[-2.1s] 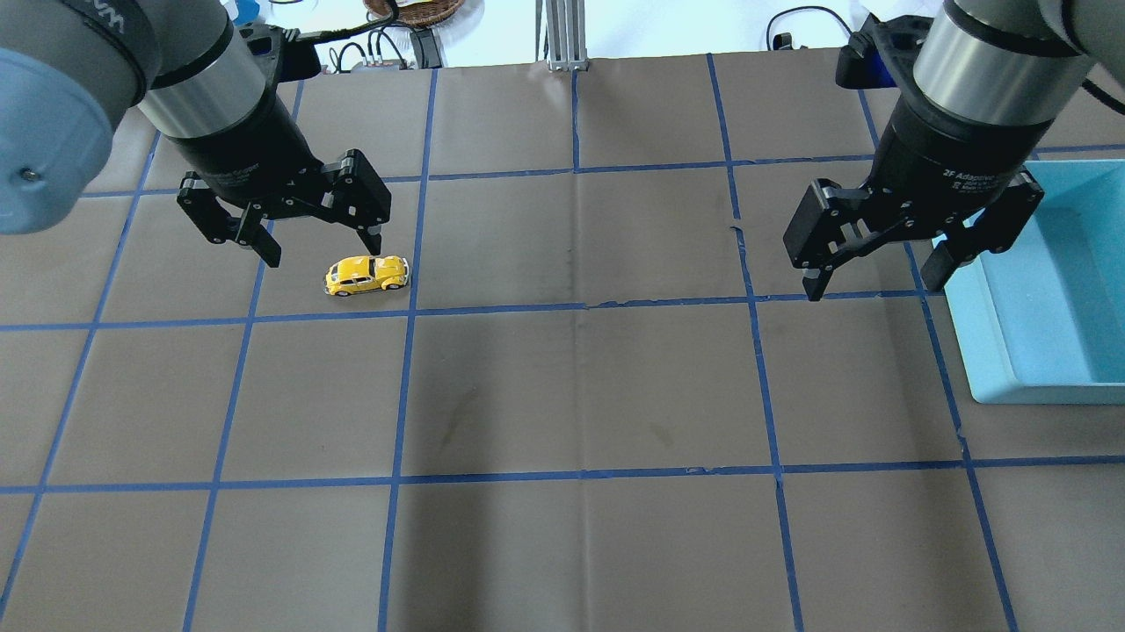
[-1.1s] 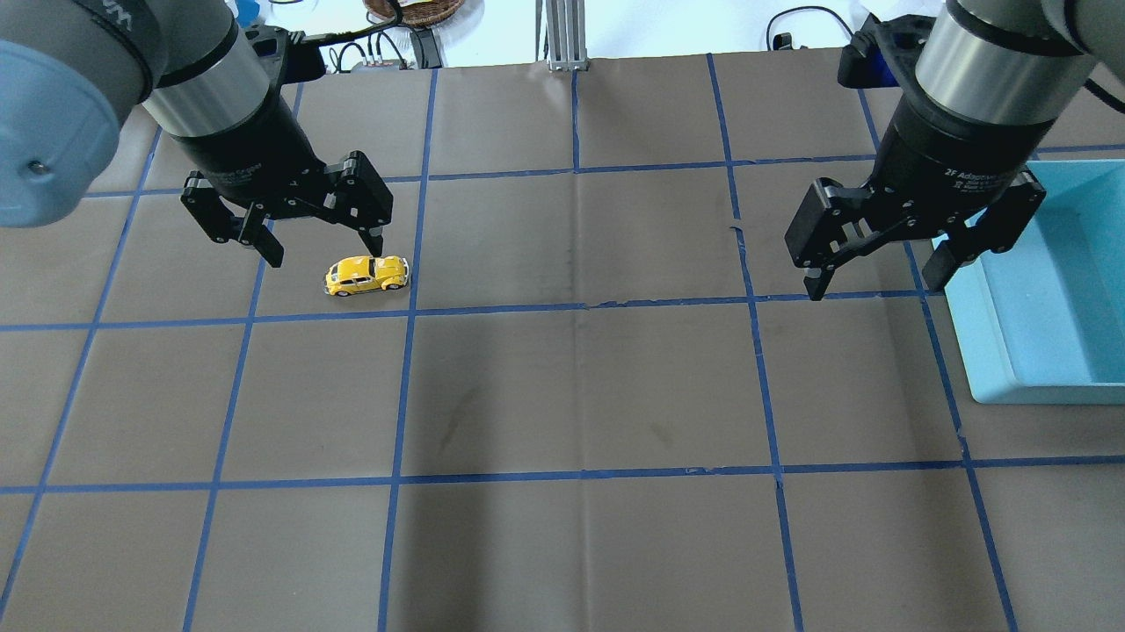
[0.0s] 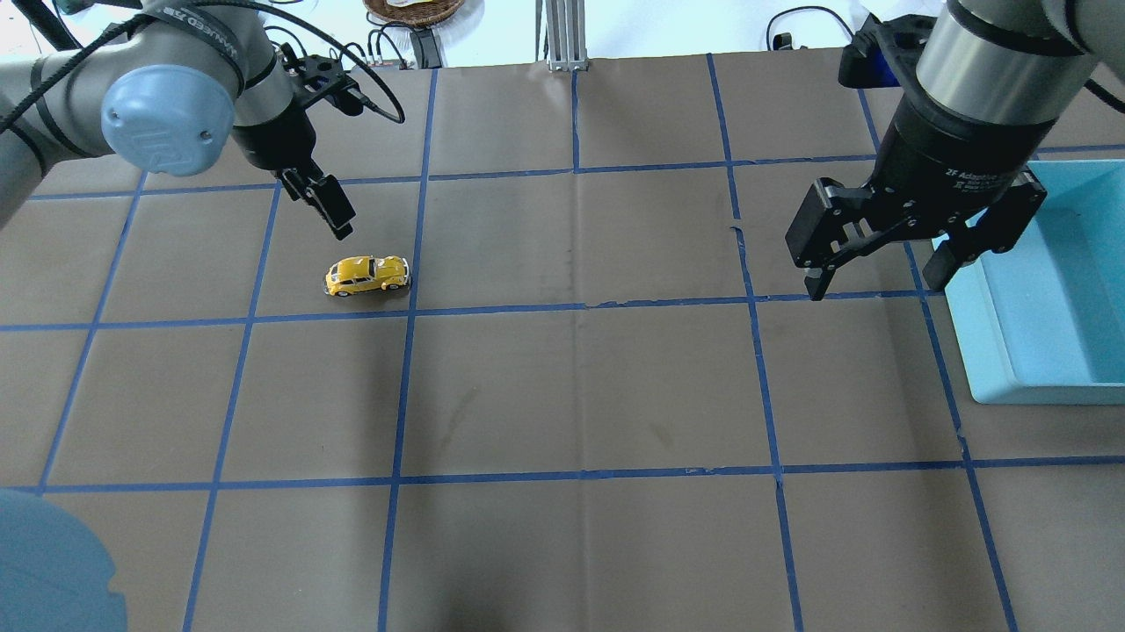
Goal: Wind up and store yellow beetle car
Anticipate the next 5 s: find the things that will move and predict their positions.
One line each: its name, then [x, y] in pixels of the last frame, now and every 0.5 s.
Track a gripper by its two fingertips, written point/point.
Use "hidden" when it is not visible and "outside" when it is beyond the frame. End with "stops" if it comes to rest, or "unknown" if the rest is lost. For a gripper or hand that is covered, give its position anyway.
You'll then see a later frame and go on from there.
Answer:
robot's left gripper: [301, 197]/[344, 233] [311, 219]/[335, 261] [329, 231]/[336, 278] [351, 229]/[354, 277] [359, 237]/[361, 286] [360, 250]/[361, 293] [359, 258]/[360, 283] stops

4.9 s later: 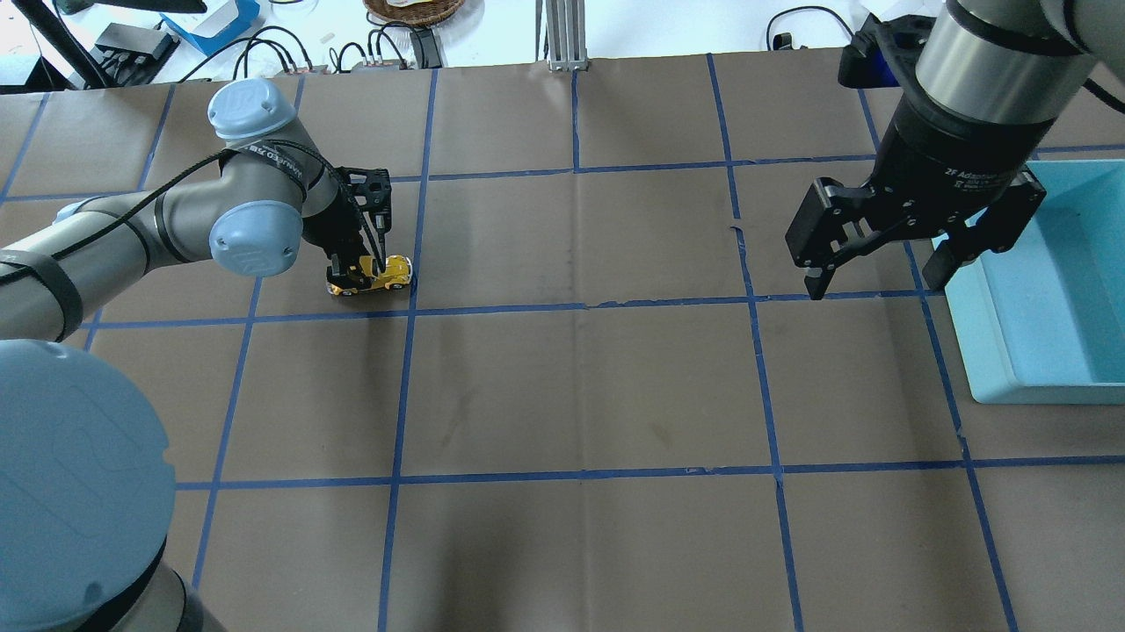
yellow beetle toy car: [371, 274] [365, 276] [360, 277] [352, 277] [344, 279] [334, 279] [324, 283] [315, 286] [305, 292] [290, 294] [276, 294]
robot's left gripper: [364, 260]/[365, 285] [360, 261]/[360, 285] [353, 262]/[353, 286] [348, 262]/[348, 286] [337, 263]/[337, 288] [328, 264]/[329, 289] [315, 268]/[316, 292] [304, 270]/[305, 294] [301, 279]/[300, 303] [286, 281]/[285, 305] [272, 280]/[270, 304]

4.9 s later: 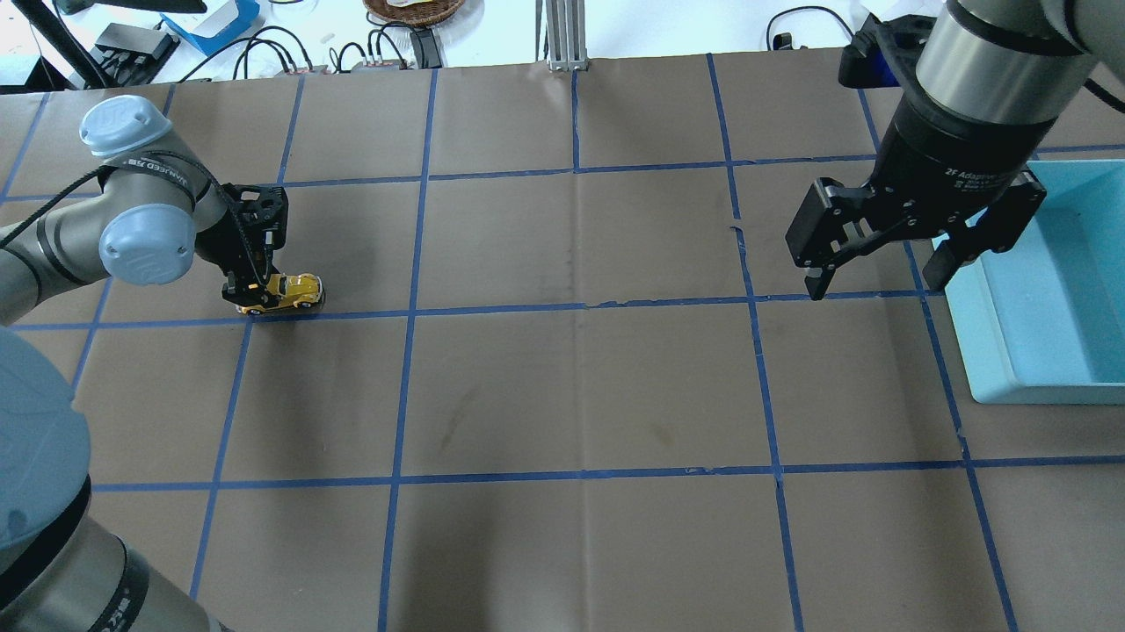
yellow beetle toy car: [279, 293] [264, 295] [262, 296] [272, 294] [283, 292] [314, 288] [358, 280] [405, 274] [444, 267] [471, 263] [480, 262]
robot's left gripper: [275, 279]/[273, 304] [259, 281]/[257, 305] [248, 282]/[246, 307] [236, 270]/[233, 312] [223, 255]/[219, 305] [196, 209]/[203, 256] [249, 162]/[291, 198] [308, 180]/[380, 201] [299, 200]/[384, 208] [260, 202]/[354, 203] [255, 206]/[350, 201]
robot's right gripper: [815, 291]/[925, 284] [815, 291]/[925, 285] [815, 291]/[925, 285] [815, 292]/[925, 285] [815, 291]/[925, 285] [815, 291]/[925, 285] [815, 292]/[924, 285] [811, 287]/[921, 281] [803, 278]/[911, 272] [801, 270]/[907, 263] [799, 265]/[904, 256]

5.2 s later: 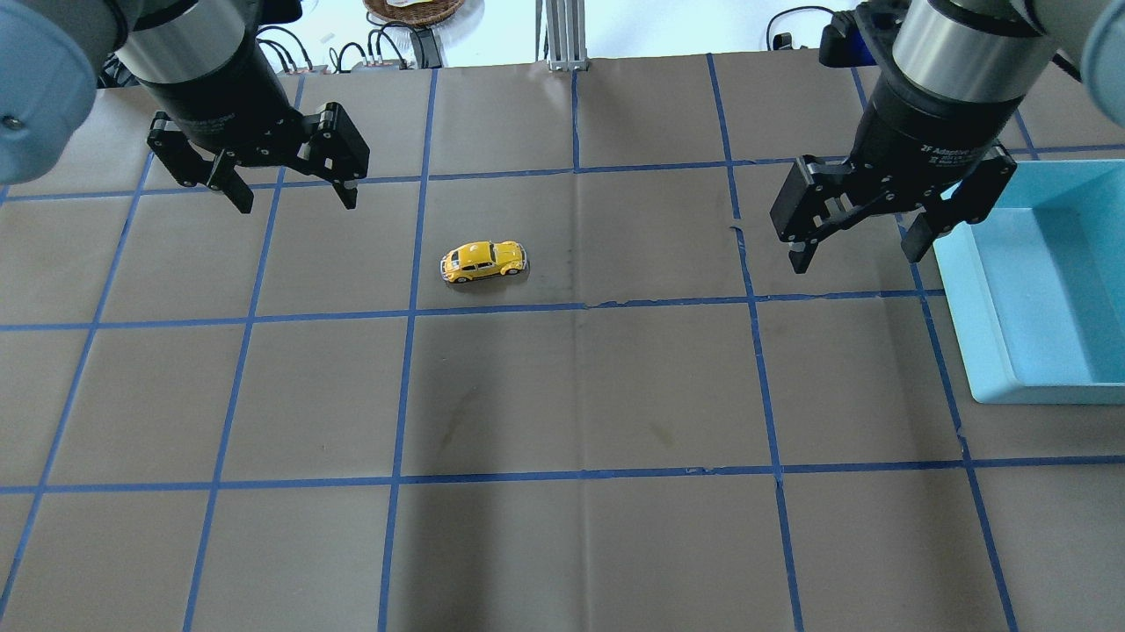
robot's left gripper: [255, 206]/[350, 201] [256, 207]/[350, 202] [260, 210]/[353, 205] [262, 222]/[354, 217] [261, 222]/[353, 218] [252, 221]/[344, 216] [236, 217]/[328, 214] [234, 216]/[326, 214] [233, 216]/[325, 215] [228, 216]/[320, 214] [207, 216]/[299, 211]
robot's right gripper: [799, 265]/[904, 256] [797, 267]/[901, 256] [794, 271]/[896, 257] [783, 274]/[882, 257] [675, 282]/[752, 245] [596, 260]/[665, 226] [567, 226]/[646, 231] [537, 230]/[590, 273] [531, 221]/[548, 275] [523, 225]/[519, 277] [512, 219]/[495, 267]

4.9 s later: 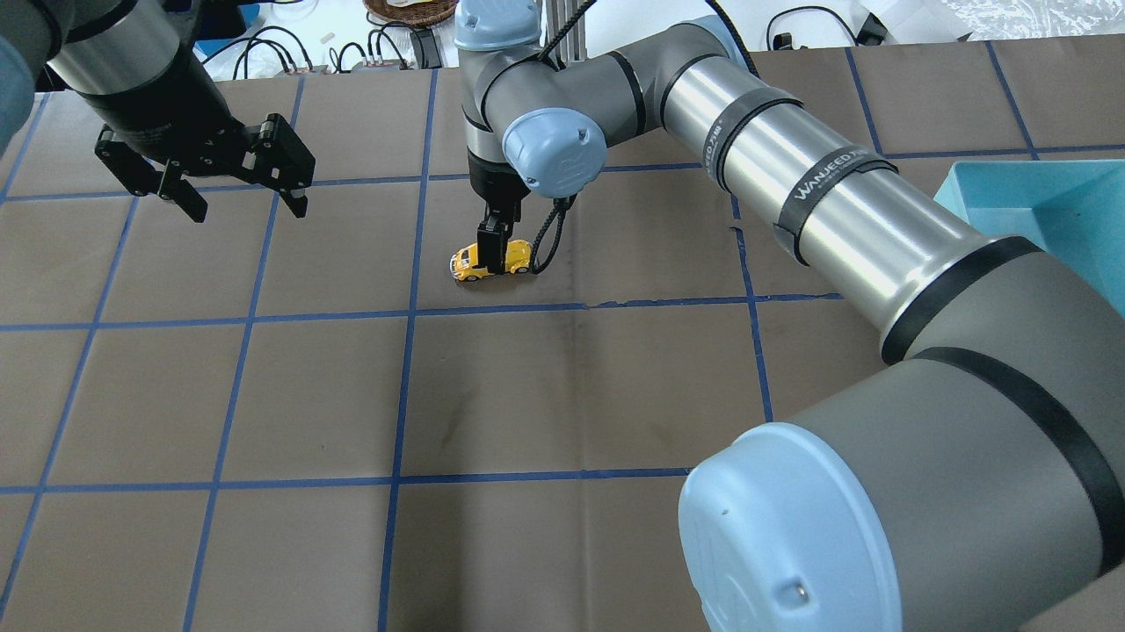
yellow beetle toy car: [492, 260] [494, 260] [494, 260] [495, 260] [496, 260] [492, 262] [491, 254] [559, 238] [638, 221] [725, 206] [899, 222]
robot's left gripper: [209, 215]/[301, 211] [206, 218]/[298, 212] [206, 218]/[298, 212] [207, 218]/[299, 213] [207, 218]/[299, 213] [208, 218]/[300, 213] [209, 218]/[301, 213] [211, 218]/[302, 212] [230, 217]/[320, 206] [270, 218]/[358, 203] [287, 216]/[375, 203]
robot's right gripper: [515, 221]/[499, 270] [505, 212]/[488, 259] [504, 218]/[496, 265] [506, 218]/[501, 265] [504, 229]/[500, 274] [495, 249]/[493, 280] [491, 247]/[490, 273] [499, 219]/[505, 246] [583, 199]/[601, 226] [721, 194]/[753, 219] [868, 214]/[912, 230]

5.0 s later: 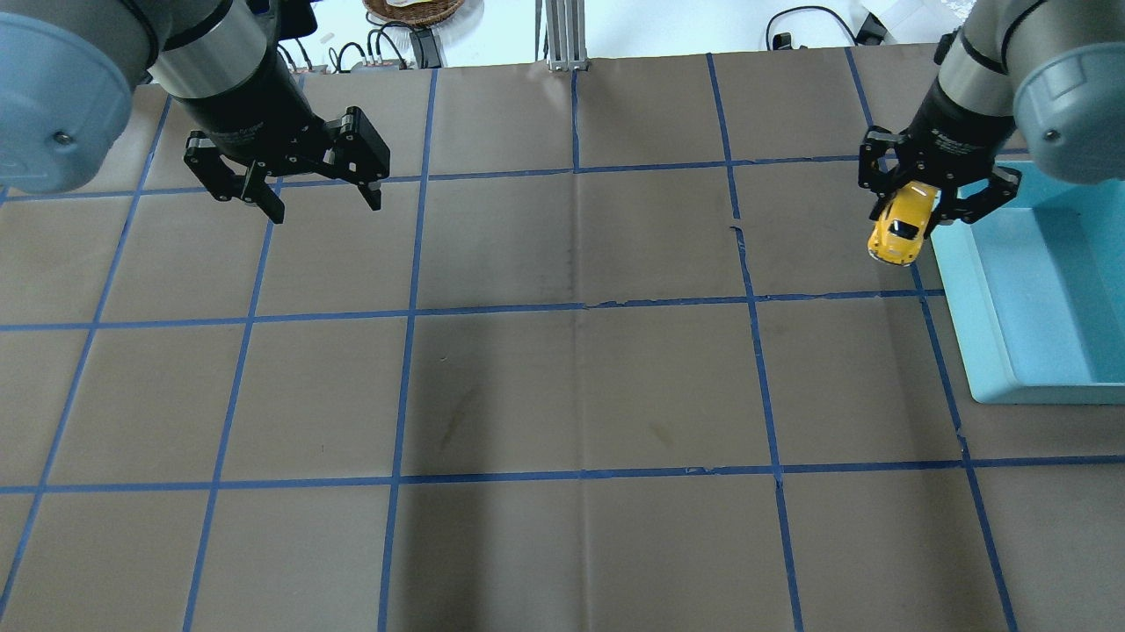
yellow beetle toy car: [905, 223] [1033, 233] [1114, 263] [1106, 265] [1066, 285] [1052, 291] [1050, 290] [1040, 285] [1020, 281] stops
robot's right gripper: [874, 214]/[918, 231] [1008, 228]/[1059, 238] [1092, 256]/outside [1083, 257]/outside [1040, 280]/[1081, 288] [1026, 287]/[1066, 294] [1024, 288]/[1064, 295] [1022, 273]/[1084, 284] [1031, 256]/[1106, 269] [1098, 194]/outside [1057, 143]/outside

